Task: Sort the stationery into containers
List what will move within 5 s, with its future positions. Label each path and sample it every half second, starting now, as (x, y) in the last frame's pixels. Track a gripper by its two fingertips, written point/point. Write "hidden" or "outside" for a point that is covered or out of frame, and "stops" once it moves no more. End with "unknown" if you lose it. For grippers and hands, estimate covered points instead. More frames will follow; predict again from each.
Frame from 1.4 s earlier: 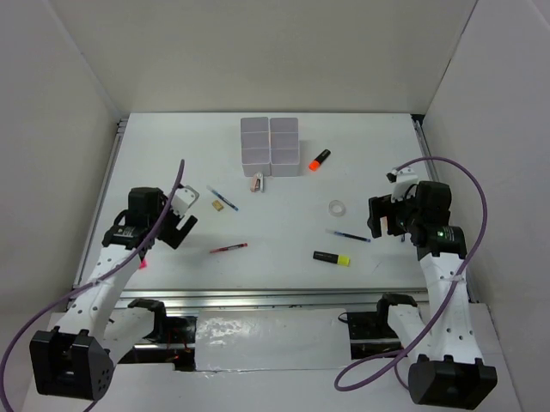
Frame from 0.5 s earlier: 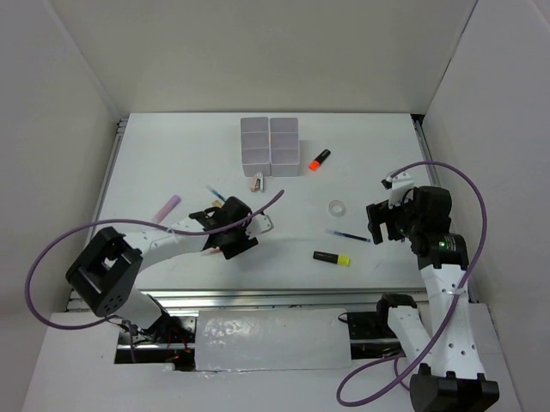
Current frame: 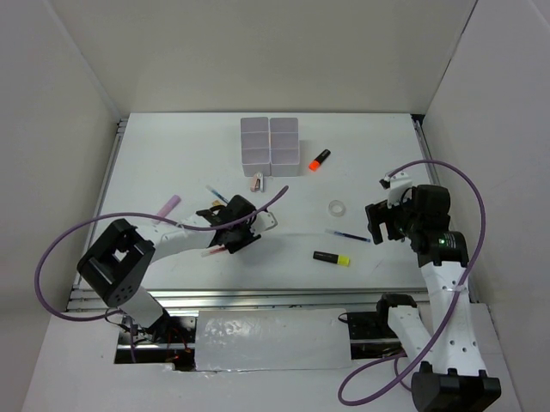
red pen: (220, 249) (228, 236) (236, 223) (242, 219) (247, 221) (251, 223) (280, 149) (289, 110) (281, 113) (285, 117) (287, 125)
robot's left gripper: (235, 237)/(240, 246) (246, 244)/(246, 244) (245, 172)/(245, 172) (247, 202)/(247, 202) (253, 211)/(253, 211) (249, 214)/(257, 203) (202, 163)/(215, 152) (193, 166)/(209, 167) (195, 168)/(210, 175) (199, 165)/(208, 177) (209, 171)/(217, 184)
robot's right gripper: (369, 226)/(395, 215) (358, 212)/(383, 196) (308, 213)/(320, 182) (267, 243)/(260, 219) (246, 244)/(239, 229) (239, 241)/(239, 241) (263, 142)/(265, 139) (280, 101)/(283, 100) (280, 93)/(283, 92) (285, 100)/(287, 100) (281, 104)/(292, 102)

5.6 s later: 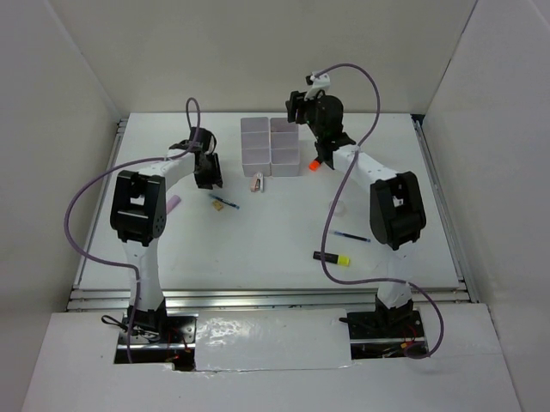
light blue pen: (223, 201) (217, 197) (217, 197) (216, 197) (215, 198) (215, 198) (204, 179) (197, 164) (215, 183) (231, 204) (236, 210)
robot's left gripper: (213, 188)/(222, 186) (209, 190)/(221, 185) (215, 174)/(226, 178) (229, 188)/(238, 194) (228, 189)/(235, 195) (228, 190)/(233, 195) (226, 191)/(227, 192) (194, 135)/(196, 134) (224, 182)/(225, 180) (234, 193)/(235, 191) (240, 198)/(241, 196)
robot's right gripper: (287, 102)/(303, 98) (303, 101)/(318, 97) (305, 110)/(319, 105) (317, 113)/(332, 108) (317, 120)/(331, 114) (316, 122)/(330, 116) (321, 123)/(335, 114) (302, 150)/(315, 132) (252, 207)/(254, 186) (237, 227)/(233, 210) (233, 230)/(230, 220)

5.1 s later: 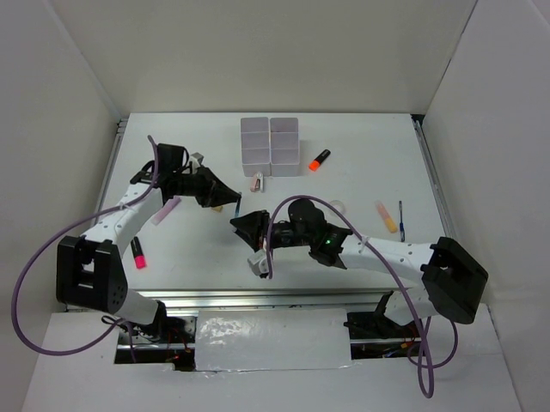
light blue pen: (237, 211) (247, 189) (269, 136) (281, 110) (283, 121) (284, 128) stops
robot's left gripper: (240, 199)/(240, 197) (221, 194)/(232, 171) (186, 161)/(203, 152) (185, 155)/(201, 152) (187, 156)/(203, 153) (187, 160)/(204, 158) (199, 163)/(214, 169) (201, 172)/(215, 179) (202, 175)/(216, 182) stops
robot's right gripper: (232, 229)/(230, 223) (235, 220)/(234, 218) (284, 86)/(286, 84) (280, 96)/(282, 95) (285, 101)/(287, 100) (287, 111)/(299, 107) (317, 157)/(320, 153) (320, 223)/(323, 214) (326, 229)/(329, 220) (326, 233)/(329, 224) (330, 236)/(332, 230)

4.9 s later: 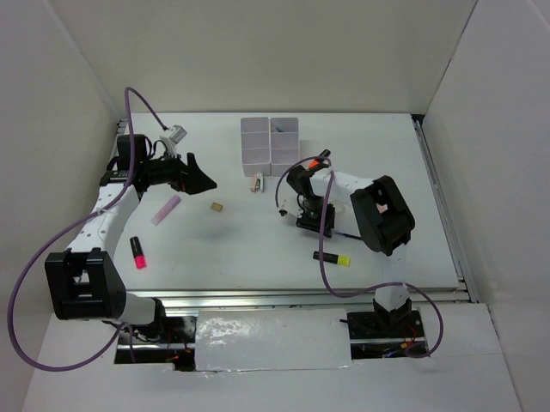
dark blue pen with clear cap: (348, 235) (335, 221) (299, 149) (285, 114) (286, 107) (278, 123) hidden hidden hidden hidden hidden
blue-grip ballpoint pen: hidden hidden hidden hidden hidden hidden (401, 221) (401, 221) (401, 221) (401, 221) (399, 210)
robot's left gripper: (202, 177)/(216, 184) (202, 177)/(216, 183) (201, 167)/(216, 173) (202, 159)/(216, 165) (202, 164)/(217, 169) (201, 167)/(216, 171) (199, 168)/(214, 175) (202, 176)/(217, 184) stops
robot's right gripper: (329, 237)/(331, 229) (317, 223)/(317, 223) (300, 122)/(300, 121) (286, 98)/(286, 98) (287, 94)/(287, 94) (280, 108)/(293, 101) (361, 125)/(371, 121) (401, 211)/(407, 211) (403, 220)/(412, 221) (400, 214)/(408, 214) (401, 210)/(403, 210)

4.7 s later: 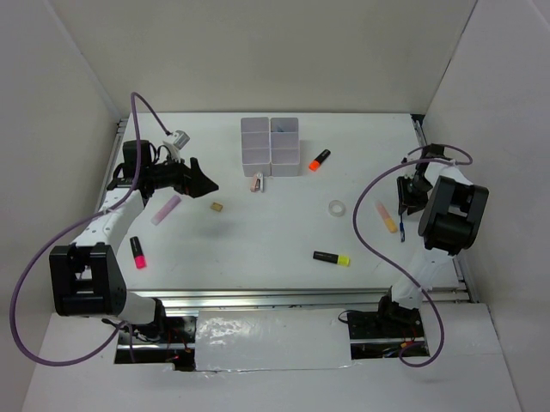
blue-grip ballpoint pen: (401, 221) (397, 200) (362, 201) (309, 224) (295, 232) (294, 226) (297, 223) (297, 223) (297, 223) (294, 226) (267, 164)
robot's left gripper: (203, 179)/(218, 186) (203, 178)/(218, 184) (215, 163)/(226, 191) (258, 213)/(252, 235) (294, 237)/(284, 251) (316, 236)/(308, 246) (309, 238)/(297, 252) (309, 240)/(298, 252) (308, 240)/(301, 247) (307, 242)/(306, 243) (305, 185)/(305, 187)
robot's right gripper: (399, 213)/(407, 214) (400, 210)/(400, 210) (350, 160)/(350, 160) (300, 214)/(300, 214) (285, 220)/(285, 220) (286, 216)/(286, 216) (291, 211)/(291, 211) (291, 211)/(291, 211) (292, 211)/(292, 211) (287, 209)/(296, 212) (352, 159)/(362, 168)

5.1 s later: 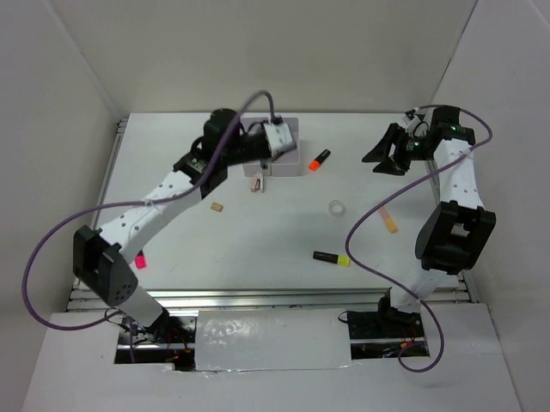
blue-grip ballpoint pen: (263, 154) (288, 112) (286, 109) (281, 121) (279, 126) stops
pastel orange highlighter: (386, 216) (386, 216) (386, 216) (386, 216) (386, 216) (386, 216) (385, 216) (361, 204) (320, 211) (293, 220) (292, 225)
robot's left gripper: (298, 146)/(299, 148) (290, 96)/(291, 97) (285, 92)/(286, 93) (286, 95)/(292, 102) (272, 103)/(283, 116) (253, 133)/(263, 154) (256, 165)/(262, 187) (262, 185)/(264, 208) (296, 212)/(287, 231) (304, 225)/(294, 235) (301, 233)/(296, 237)
robot's right gripper: (362, 160)/(372, 169) (364, 172)/(373, 180) (365, 172)/(375, 179) (370, 176)/(381, 183) (381, 202)/(395, 202) (378, 206)/(392, 204) (375, 206)/(384, 205) (363, 196)/(369, 196) (295, 202)/(300, 203) (284, 207)/(290, 208) (284, 205)/(291, 207)

